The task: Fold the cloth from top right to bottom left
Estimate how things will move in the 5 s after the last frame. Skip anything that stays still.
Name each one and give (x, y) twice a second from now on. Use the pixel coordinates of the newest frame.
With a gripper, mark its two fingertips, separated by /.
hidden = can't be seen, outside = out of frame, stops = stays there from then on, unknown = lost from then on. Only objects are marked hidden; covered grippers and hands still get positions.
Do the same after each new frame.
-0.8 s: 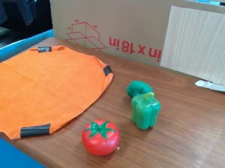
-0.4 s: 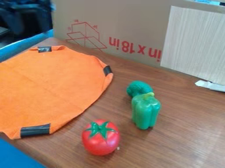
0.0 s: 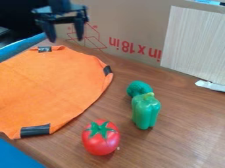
orange cloth: (41, 88) (41, 88) (41, 88) (41, 88) (41, 88) (39, 88) (35, 88) (26, 88) (20, 84) (13, 78) (8, 77)
robot gripper: (53, 42)/(80, 40) (75, 47)/(100, 46) (85, 57)/(110, 57) (93, 67)/(117, 68) (100, 74)/(117, 75) (99, 71)/(107, 71) (85, 61)/(91, 60) (56, 44)/(62, 42) (25, 41)/(31, 39) (0, 41)/(6, 40) outside

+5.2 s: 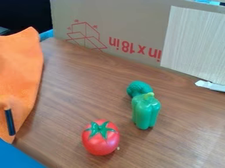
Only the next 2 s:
orange cloth: (7, 77) (2, 83) (0, 88) stops

